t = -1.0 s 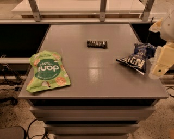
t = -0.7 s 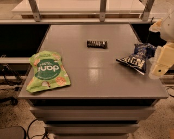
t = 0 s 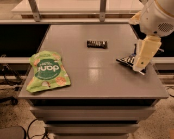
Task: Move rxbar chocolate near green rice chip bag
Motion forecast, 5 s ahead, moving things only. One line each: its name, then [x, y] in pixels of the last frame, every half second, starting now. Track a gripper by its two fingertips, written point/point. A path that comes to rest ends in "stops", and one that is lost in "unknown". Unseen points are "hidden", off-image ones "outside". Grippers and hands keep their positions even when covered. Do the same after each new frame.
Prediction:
robot gripper: [137, 70]/[130, 23] [121, 64]/[111, 19] [111, 61]/[98, 19] [106, 56]/[92, 17] [102, 52]/[87, 17] [98, 48]/[83, 17] [97, 48]/[83, 20] [98, 50]/[88, 26] [98, 53]/[91, 30] [97, 53]/[92, 36] [96, 50]/[94, 42]

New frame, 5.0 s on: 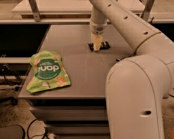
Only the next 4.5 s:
black chocolate rxbar: [99, 46] [97, 43] [93, 39] [83, 41] [80, 41] [78, 46] [76, 51] [75, 56] [70, 60] [69, 64]
robot gripper: [96, 50]/[94, 42] [94, 47]/[93, 41] [91, 43]/[89, 38] [82, 44]/[79, 39] [79, 45]/[75, 40] [78, 50]/[73, 44] [77, 55]/[71, 49] [76, 60]/[69, 54] [72, 64]/[63, 57] [71, 68]/[61, 61]

